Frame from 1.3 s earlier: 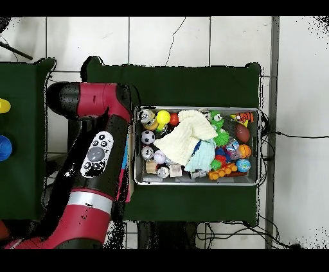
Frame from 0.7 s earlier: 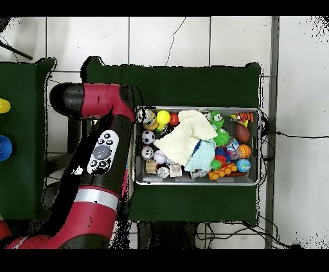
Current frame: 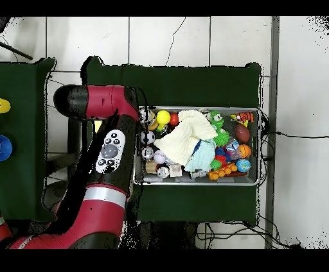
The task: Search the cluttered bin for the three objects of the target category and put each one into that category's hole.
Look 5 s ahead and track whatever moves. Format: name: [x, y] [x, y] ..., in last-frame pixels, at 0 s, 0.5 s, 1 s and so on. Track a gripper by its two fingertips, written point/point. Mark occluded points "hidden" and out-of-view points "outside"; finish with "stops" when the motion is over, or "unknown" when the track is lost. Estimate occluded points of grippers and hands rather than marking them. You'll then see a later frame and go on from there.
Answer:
gripper: [114, 115]/[114, 115] [115, 115]/[115, 115] [115, 115]/[116, 117] [115, 115]/[116, 117] [114, 115]/[116, 117] [114, 115]/[115, 118] [114, 116]/[116, 118] [115, 115]/[116, 119] [116, 115]/[118, 119] [118, 116]/[120, 120] [114, 115]/[116, 121]

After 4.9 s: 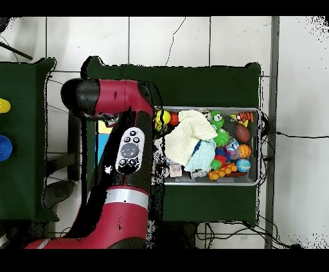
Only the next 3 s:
gripper: [116, 116]/[118, 120] [112, 113]/[116, 121] [119, 101]/[124, 112] [147, 104]/[157, 114] [148, 80]/[161, 88] [145, 63]/[158, 70] [147, 82]/[159, 88]

